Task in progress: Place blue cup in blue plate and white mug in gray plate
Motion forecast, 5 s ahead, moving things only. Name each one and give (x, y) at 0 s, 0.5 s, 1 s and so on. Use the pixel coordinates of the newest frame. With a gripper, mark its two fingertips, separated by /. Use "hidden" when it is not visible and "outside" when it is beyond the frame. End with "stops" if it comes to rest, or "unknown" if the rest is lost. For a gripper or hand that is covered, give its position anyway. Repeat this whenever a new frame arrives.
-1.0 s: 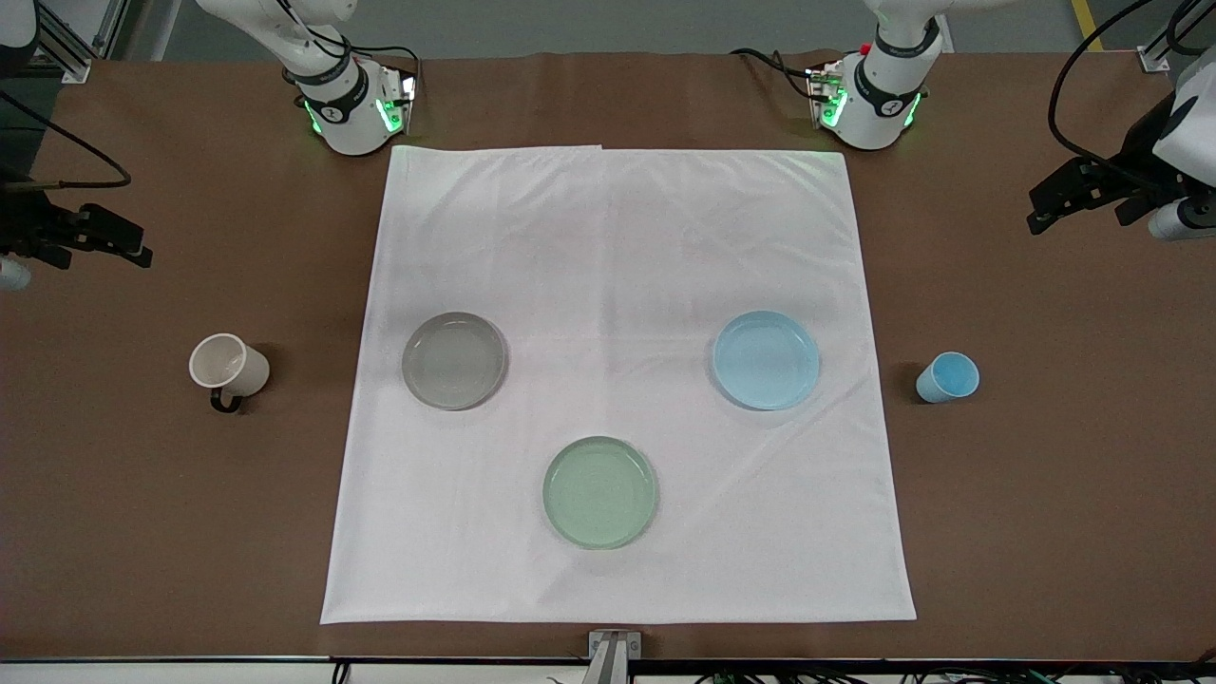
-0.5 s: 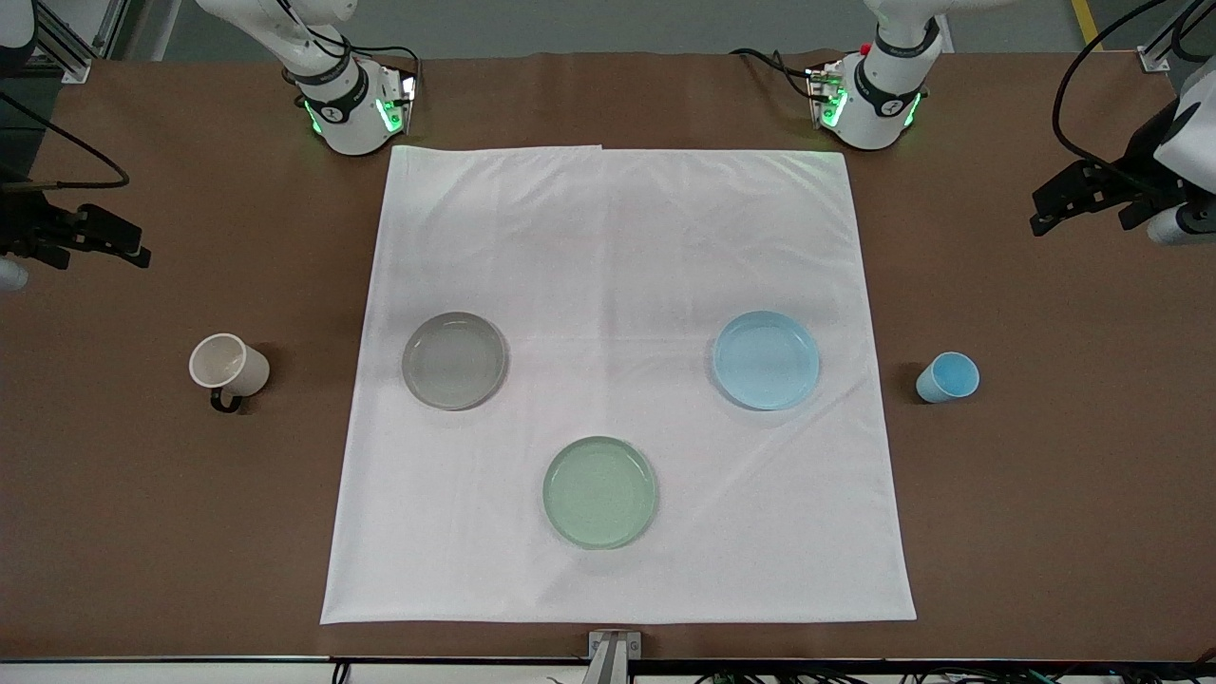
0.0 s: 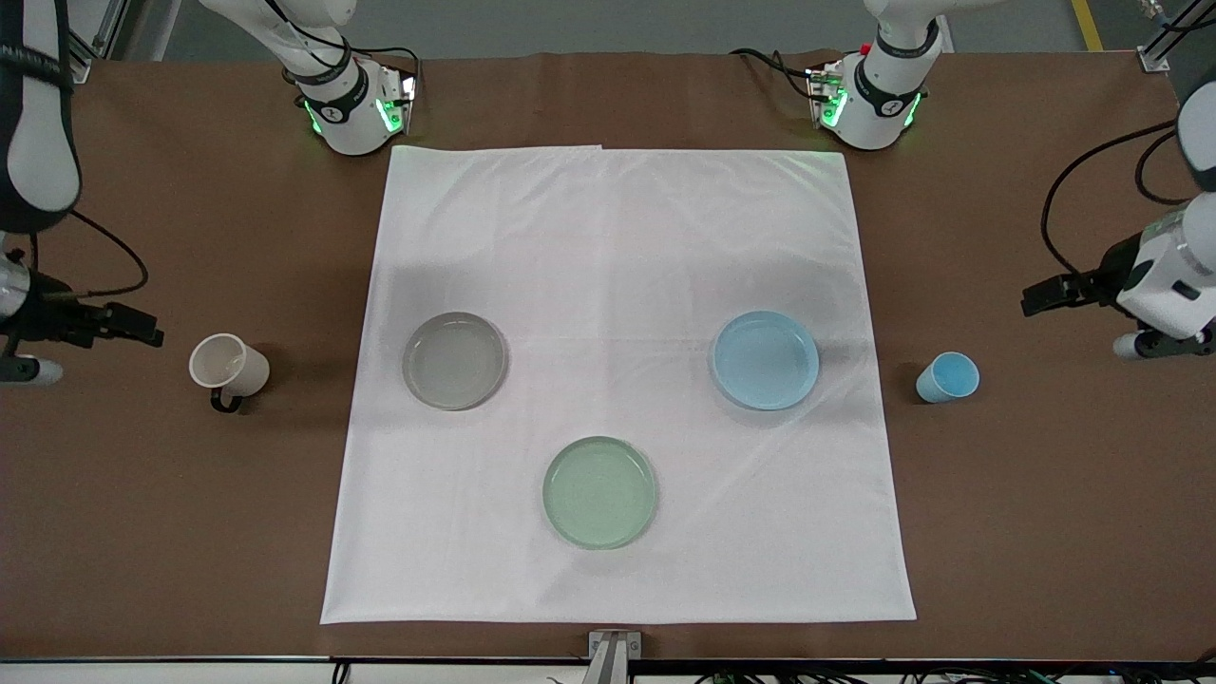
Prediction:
white mug: (228, 369) (228, 369) (228, 369) (228, 369) (228, 368) (226, 360) (259, 341) (399, 346) (453, 351) stops
blue cup: (948, 376) (948, 376) (948, 375) (948, 374) (905, 374) (815, 356) (774, 350) stops
robot's left gripper: (1027, 308)/(1096, 299) (974, 360)/(1029, 354) (963, 370)/(1002, 367) (967, 371)/(975, 371) (933, 374)/(935, 374) (826, 350)/(827, 350) (787, 348)/(788, 347) (796, 371)/(830, 361) (987, 355)/(1052, 338) (1041, 279)/(1123, 273) (1042, 222)/(1128, 215)
robot's right gripper: (93, 339)/(158, 338) (169, 397)/(222, 395) (192, 410)/(244, 404) (199, 410)/(237, 405) (213, 408)/(228, 407) (220, 400)/(230, 399) (260, 385)/(272, 384) (431, 379)/(442, 380) (439, 393)/(449, 394) (443, 399)/(453, 399) (421, 386)/(457, 388)

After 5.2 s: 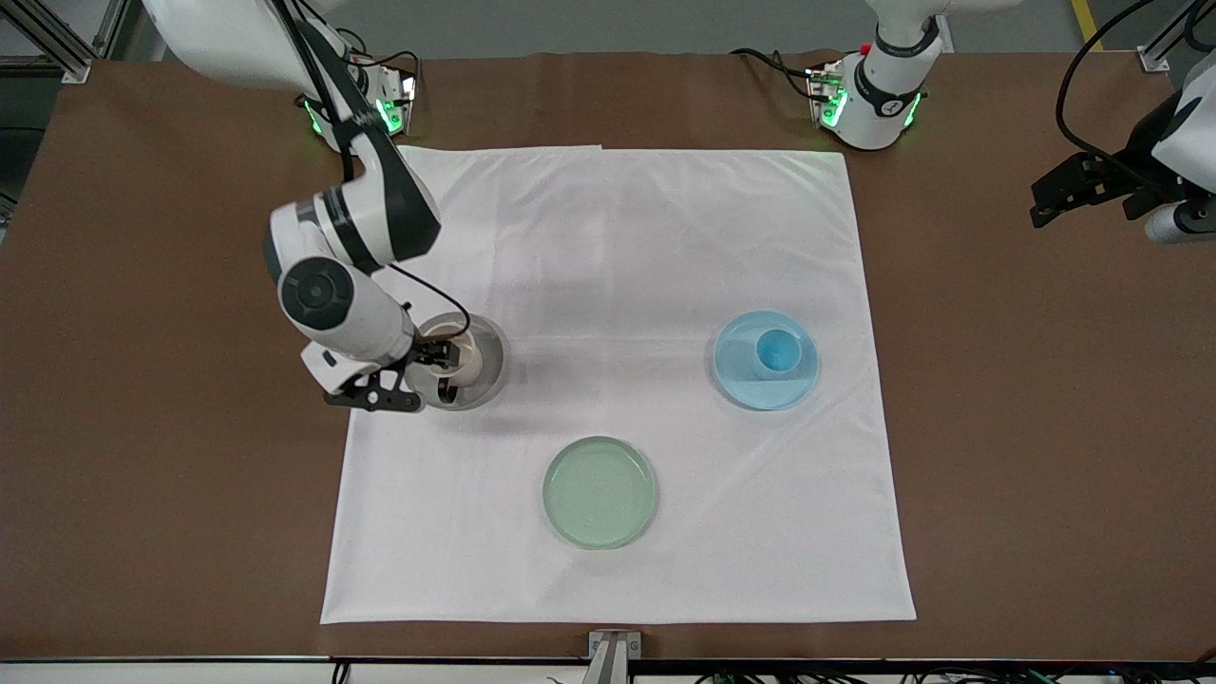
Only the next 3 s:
robot's right gripper: (393, 357)/(444, 361) (224, 234)/(292, 242) (133, 240)/(199, 245) (76, 269)/(151, 274) (66, 284)/(142, 289) (41, 280)/(121, 285) (37, 279)/(118, 284)

